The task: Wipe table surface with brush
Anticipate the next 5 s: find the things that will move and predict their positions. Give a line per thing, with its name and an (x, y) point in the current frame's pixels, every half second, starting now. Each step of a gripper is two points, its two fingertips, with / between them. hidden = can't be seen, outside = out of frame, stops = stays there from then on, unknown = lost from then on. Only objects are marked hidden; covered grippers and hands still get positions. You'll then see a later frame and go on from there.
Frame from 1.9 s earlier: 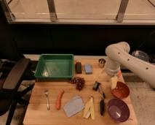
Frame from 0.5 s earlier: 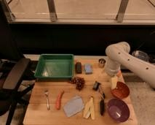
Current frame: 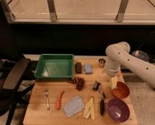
black-handled brush: (100, 98) (100, 98) (100, 98) (100, 98) (100, 98) (100, 98) (100, 98) (101, 98) (102, 98) (100, 100) (98, 101)
purple bowl: (118, 110) (118, 110) (118, 110) (118, 110) (118, 110) (118, 110) (118, 110) (118, 110) (119, 110) (126, 111) (130, 111)
yellow banana peel: (89, 109) (89, 109) (89, 109) (89, 109) (89, 109) (89, 109) (89, 109) (89, 109) (89, 109) (89, 111) (89, 112)
robot's right gripper: (112, 89)/(102, 75) (109, 89)/(102, 75) (103, 94)/(102, 80) (102, 95)/(103, 81) (102, 95)/(105, 81) (101, 97)/(105, 83) (100, 100)/(104, 87) (99, 102)/(103, 91) (101, 97)/(102, 94) (101, 97)/(101, 96) (92, 99)/(92, 98)

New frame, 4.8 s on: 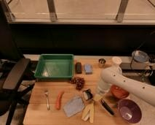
black-handled brush: (98, 101) (99, 101) (99, 100) (96, 98) (92, 97) (91, 94) (96, 92) (99, 95) (99, 100) (97, 98) (95, 96)
robot's right gripper: (95, 98)/(95, 97) (90, 98)/(90, 97) (96, 97)/(95, 96) (95, 97)/(95, 96) (87, 95)/(87, 94) (87, 92)/(87, 91) (92, 89)/(92, 89) (97, 91)/(97, 90) (95, 97)/(95, 96) (90, 97)/(90, 96) (89, 93)/(90, 92)

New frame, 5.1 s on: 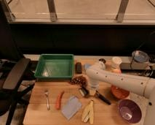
black-handled brush: (94, 96) (105, 95) (104, 100) (97, 102) (93, 97) (96, 99) (99, 100) (97, 101) (93, 97) (99, 95) (105, 97)
purple bowl: (130, 111) (132, 113) (134, 114) (134, 114) (134, 114) (134, 114) (134, 114) (134, 114) (134, 114) (134, 114) (135, 115)
yellow banana peel: (88, 113) (88, 113) (88, 114) (87, 117) stops
grey cloth: (71, 107) (71, 107) (71, 107) (71, 107) (71, 107) (71, 107) (71, 107) (71, 107) (72, 105) (73, 104) (74, 104)
robot's right gripper: (91, 93)/(91, 92) (102, 93)/(102, 92) (100, 97)/(100, 96) (93, 99)/(93, 98) (90, 95)/(90, 94) (97, 93)/(97, 93) (100, 96)/(100, 95) (93, 100)/(93, 99) (88, 95)/(88, 94) (94, 92)/(94, 92) (103, 95)/(103, 94)

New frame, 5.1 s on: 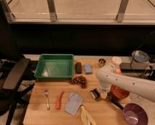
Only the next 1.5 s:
black-handled brush: (107, 98) (102, 102) (96, 99) (98, 96)
robot's right gripper: (103, 96)/(103, 95) (99, 100)/(99, 99) (92, 97)/(92, 96) (92, 93)/(92, 92)

